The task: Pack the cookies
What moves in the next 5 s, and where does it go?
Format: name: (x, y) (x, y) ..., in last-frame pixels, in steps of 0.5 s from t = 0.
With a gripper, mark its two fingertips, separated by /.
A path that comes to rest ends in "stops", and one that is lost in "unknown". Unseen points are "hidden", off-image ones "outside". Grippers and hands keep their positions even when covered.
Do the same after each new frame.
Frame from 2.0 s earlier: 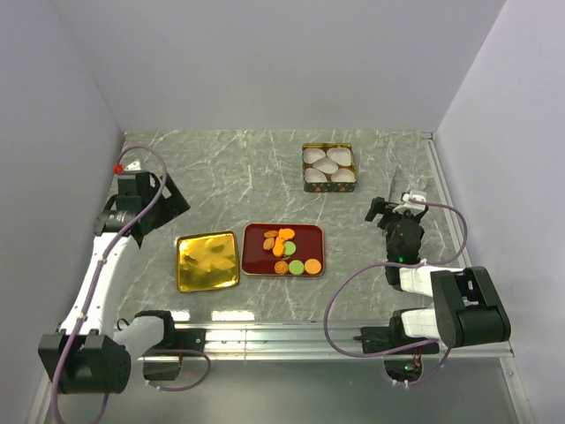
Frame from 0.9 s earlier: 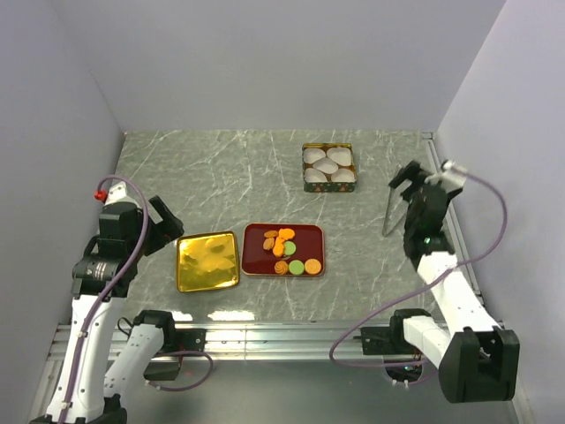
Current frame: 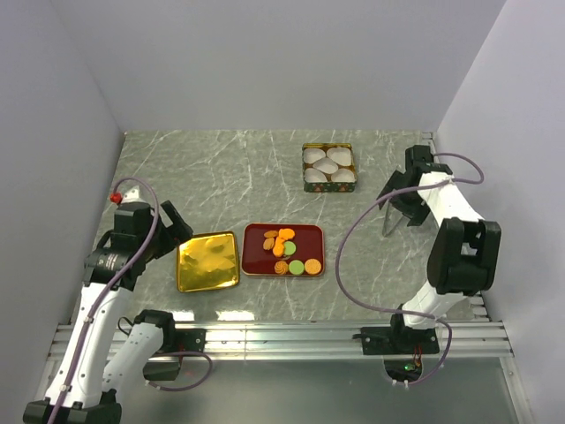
metal tongs: (399, 203) (399, 203) (399, 203) (399, 203) (399, 203) (391, 200) (378, 197) (358, 200) (327, 219) (309, 237) (297, 245)
robot's left gripper: (161, 246)/(190, 229) (164, 247)/(193, 230) (163, 247)/(191, 230) (162, 247)/(190, 229) (161, 247)/(189, 229) (161, 248)/(189, 229) (162, 249)/(190, 230) (162, 249)/(191, 231) (150, 236)/(178, 214) (160, 236)/(189, 218) (172, 232)/(199, 218)
robot's right gripper: (382, 209)/(407, 224) (388, 213)/(412, 227) (387, 199)/(410, 212) (386, 207)/(408, 219) (389, 209)/(405, 218) (383, 197)/(398, 205) (379, 193)/(394, 200) (350, 206)/(367, 210) (320, 226)/(341, 227) (310, 249)/(330, 246) (293, 260)/(312, 254)

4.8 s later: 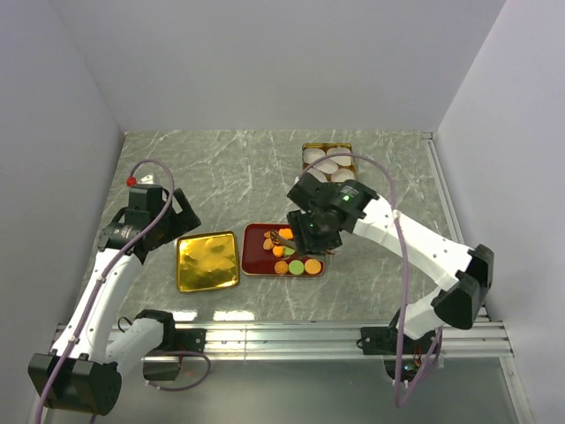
metal tongs: (302, 244) (292, 247) (288, 247) (286, 247) (284, 241) (285, 226) (301, 182) (328, 155) (329, 148) stops
orange leaf-shaped cookie: (268, 244) (268, 244) (268, 244) (268, 244) (265, 238) (264, 222) (278, 174) (307, 147) (310, 141) (313, 143) (315, 148)
robot's right gripper: (300, 256)/(320, 251) (286, 256)/(302, 251) (286, 256)/(299, 252) (285, 257)/(297, 253) (285, 254)/(293, 251) (282, 239)/(289, 237) (302, 187)/(309, 187) (326, 156)/(332, 157) (326, 153)/(331, 155) (326, 155)/(331, 157) (323, 156)/(332, 160)

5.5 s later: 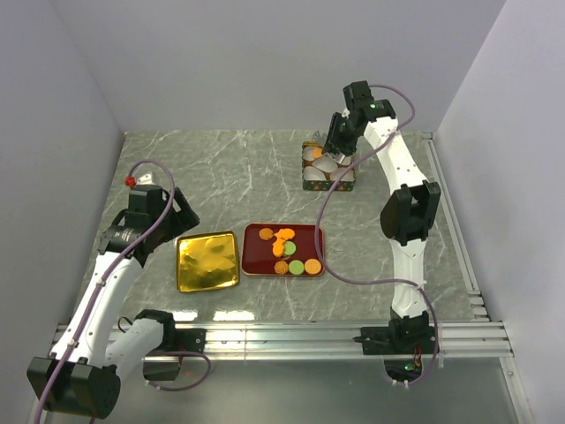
metal tongs: (329, 148) (321, 159) (312, 202) (312, 243) (302, 254) (296, 256) (292, 255) (287, 257) (281, 253) (271, 242) (264, 221)
orange fish-shaped cookie: (279, 247) (279, 247) (279, 247) (279, 247) (279, 247) (279, 247) hidden hidden hidden hidden (249, 203)
robot's right gripper: (323, 153)/(333, 157) (318, 155)/(328, 158) (305, 216)/(316, 215) (310, 252)/(323, 249) (301, 266)/(314, 262) (295, 266)/(309, 261) (292, 265)/(307, 259) (287, 269)/(301, 262) (292, 270)/(302, 265) (270, 247)/(279, 243) (265, 228)/(275, 225)

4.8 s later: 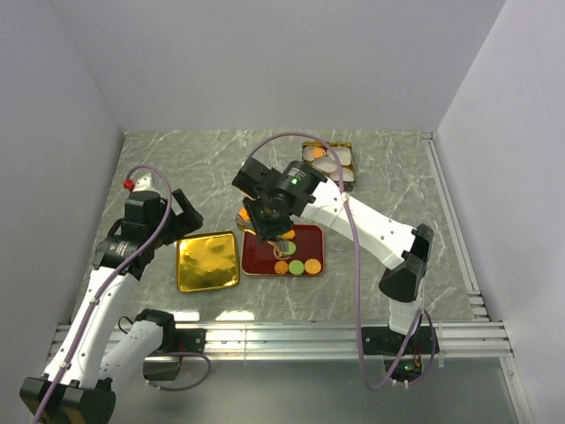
metal tongs: (262, 233) (290, 193) (325, 164) (341, 157) (346, 157) (348, 156) (348, 156) (347, 153) (345, 146) (319, 185) (299, 223)
orange fish-shaped cookie: (245, 213) (279, 177) (308, 153) hidden hidden (341, 154) (340, 154) (338, 155) (339, 155) hidden hidden
robot's right gripper: (262, 240)/(272, 237) (290, 195)/(300, 194) (322, 172)/(331, 173) (338, 164)/(347, 166) (342, 165)/(350, 168) (343, 164)/(350, 167) (341, 160)/(351, 166) (340, 159)/(351, 165) (341, 149)/(352, 155) (313, 182)/(327, 184) (295, 235)/(311, 232)

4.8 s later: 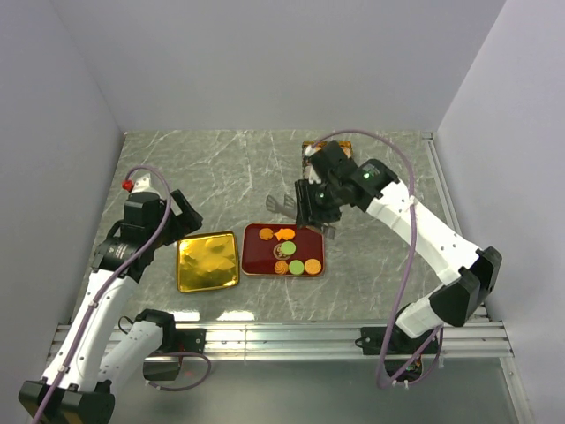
metal tongs: (300, 218) (298, 234) (301, 244) (297, 243) (295, 243) (293, 243) (292, 243) (291, 242) (291, 235) (280, 179) (326, 156)
orange fish-shaped cookie: (285, 234) (285, 234) (285, 234) (285, 234) (285, 234) (285, 234) (285, 234) (284, 233) (280, 226) (268, 160) (321, 142)
robot's right gripper: (298, 225)/(313, 224) (298, 245)/(314, 242) (305, 252)/(320, 249) (299, 252)/(317, 247) (295, 254)/(312, 248) (292, 253)/(310, 247) (294, 254)/(310, 248) (294, 252)/(307, 247) (292, 242)/(304, 238) (276, 188)/(290, 186) (326, 160)/(339, 162)

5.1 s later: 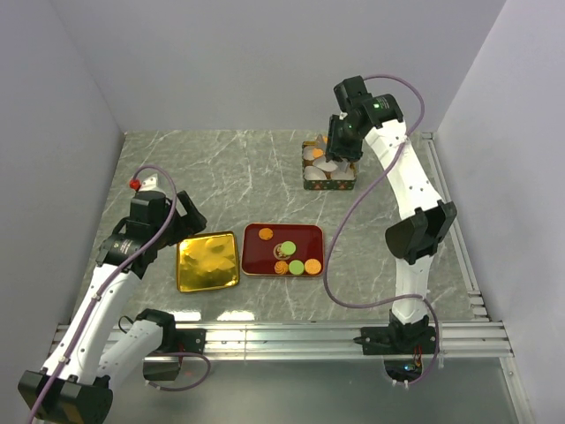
metal tongs: (333, 154) (335, 164) (332, 165) (332, 165) (332, 165) (333, 161) (329, 162) (306, 194) (311, 238) (307, 252) (301, 261)
orange fish-shaped cookie: (328, 140) hidden (328, 162) (328, 163) (328, 163) (327, 163) (327, 163) hidden (327, 163) stops
robot's right gripper: (328, 161)/(341, 163) (330, 170)/(342, 172) (331, 172)/(342, 175) (331, 171)/(342, 174) (329, 171)/(341, 174) (327, 170)/(342, 173) (328, 158)/(344, 162) (301, 207)/(318, 206) (309, 250)/(326, 247) (301, 263)/(318, 258) (298, 270)/(314, 265)

